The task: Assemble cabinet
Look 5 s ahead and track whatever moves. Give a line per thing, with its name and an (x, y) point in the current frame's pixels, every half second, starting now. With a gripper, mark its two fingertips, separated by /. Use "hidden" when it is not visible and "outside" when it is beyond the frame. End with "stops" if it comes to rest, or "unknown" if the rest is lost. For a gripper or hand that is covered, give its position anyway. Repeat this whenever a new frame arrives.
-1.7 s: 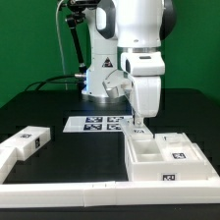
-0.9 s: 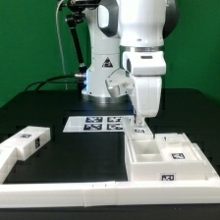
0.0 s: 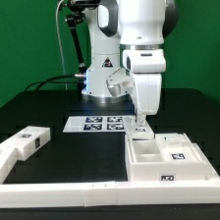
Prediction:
gripper: (140, 124)/(140, 123) (139, 124)/(139, 123) (141, 124)/(141, 123) (141, 124)/(140, 123) (141, 125)/(140, 124) (142, 125)/(142, 124) (137, 126)/(137, 125) (139, 123)/(139, 122) (138, 123)/(138, 121) (138, 123)/(138, 122) (151, 121)/(151, 121)

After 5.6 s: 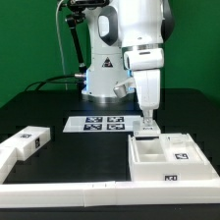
white cabinet door: (146, 128) (141, 129) (141, 127) (142, 127) (142, 128) (143, 128) (140, 129) (139, 129) (140, 131) (140, 131) (142, 137)
gripper: (149, 124)/(148, 123) (144, 125)/(144, 125) (143, 125)/(142, 124) (145, 124)/(144, 123) (144, 125)/(144, 124) (145, 125)/(145, 124) (140, 126)/(139, 125) (140, 126)/(139, 125) (141, 129)/(140, 128) (141, 128)/(140, 128) (144, 134)/(144, 133)

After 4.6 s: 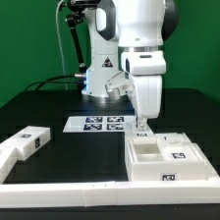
white cabinet door: (140, 131) (143, 139) (145, 145) (148, 148) stops
gripper: (141, 129)/(141, 128) (145, 135)/(144, 134) (148, 142)/(147, 141) (151, 147)/(151, 145) (150, 148)/(147, 143) (146, 145)/(140, 134) (140, 119)/(144, 112) (142, 118)/(149, 111) (140, 119)/(168, 113) (137, 120)/(172, 115) (133, 131)/(172, 127)

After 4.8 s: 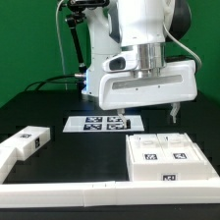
white cabinet door: (147, 148) (147, 148) (147, 148) (147, 148) (146, 148) (144, 147) (144, 141) (144, 137) (144, 137) (145, 139) (146, 145)
white cabinet door: (176, 148) (176, 148) (176, 148) (176, 148) (174, 147) (170, 146) (172, 140) (173, 136) (174, 137) (174, 138) (176, 145)
white cabinet body: (165, 158) (165, 158) (165, 158) (165, 158) (163, 157) (160, 156) (160, 150) (159, 144) (159, 141) (159, 140) (160, 143)
gripper: (131, 128)/(168, 124) (134, 131)/(173, 127) (133, 148)/(171, 143) (134, 157)/(173, 153) (141, 157)/(166, 154) (149, 156)/(150, 156) (149, 140)/(149, 140) (151, 119)/(152, 119) (154, 109)/(154, 109) (155, 104)/(155, 104) (161, 96)/(161, 96)

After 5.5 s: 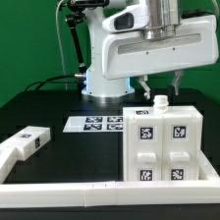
white cabinet top block: (26, 142) (26, 142) (26, 142) (26, 142) (26, 142) (26, 142) (26, 142) (26, 142) (26, 142) (28, 143) (48, 135)
gripper: (155, 98)/(168, 96) (103, 107)/(141, 102) (56, 113)/(95, 108) (57, 113)/(96, 109) (27, 116)/(65, 114) (31, 116)/(68, 117) (13, 121)/(46, 123) (9, 130)/(43, 131) (10, 140)/(43, 142) (17, 141)/(41, 143) (36, 136)/(61, 137)

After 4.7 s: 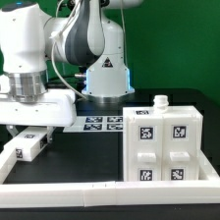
white cabinet top block: (29, 143) (61, 130) (94, 104) (103, 94) (117, 82) (134, 73) (146, 77) (159, 89) (161, 89) (162, 91) (163, 93)
gripper: (19, 142)/(43, 143) (54, 127)/(79, 128) (85, 101)/(112, 100) (97, 89)/(126, 87) (101, 81)/(131, 79) (117, 77)/(150, 74) (129, 78)/(163, 75) (137, 92)/(171, 88) (142, 92)/(176, 88) (144, 98)/(178, 95) (141, 102)/(175, 99)

